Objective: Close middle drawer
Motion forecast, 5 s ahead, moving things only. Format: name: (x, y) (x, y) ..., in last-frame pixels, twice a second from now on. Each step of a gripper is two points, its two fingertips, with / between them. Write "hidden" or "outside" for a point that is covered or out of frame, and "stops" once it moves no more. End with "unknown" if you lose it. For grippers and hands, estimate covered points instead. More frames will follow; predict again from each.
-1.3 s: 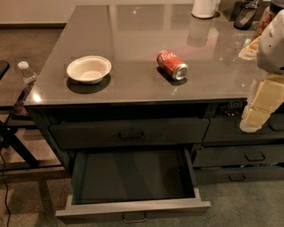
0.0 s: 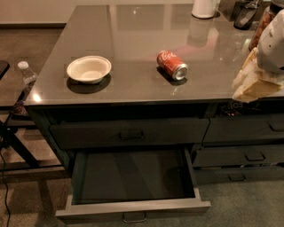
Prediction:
robot gripper: (237, 98)/(234, 85) (238, 116)/(235, 105) (239, 134)/(236, 125) (237, 160)/(233, 153) (234, 181)/(229, 174) (229, 189)/(224, 183) (215, 214)/(210, 208) (207, 220)/(203, 214) (198, 225)/(194, 221) (190, 225)/(186, 225) (188, 225)/(184, 225)

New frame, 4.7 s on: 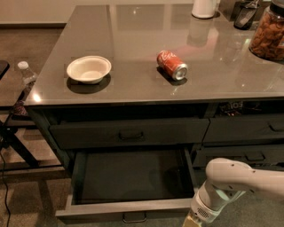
dark gray drawer with metal handle: (133, 184) (133, 184) (133, 184) (133, 182) (132, 177) (132, 173) (132, 171) (132, 166) (132, 153) (132, 152) (131, 147)
robot gripper: (188, 225)/(184, 225) (187, 225)/(183, 225) (187, 223)/(183, 219) (186, 217)/(182, 212) (185, 212)/(181, 207) (183, 208)/(180, 203) (183, 206)/(179, 201) (181, 202)/(178, 197) (180, 193)/(177, 188) (178, 181)/(175, 176) (177, 176)/(174, 171)

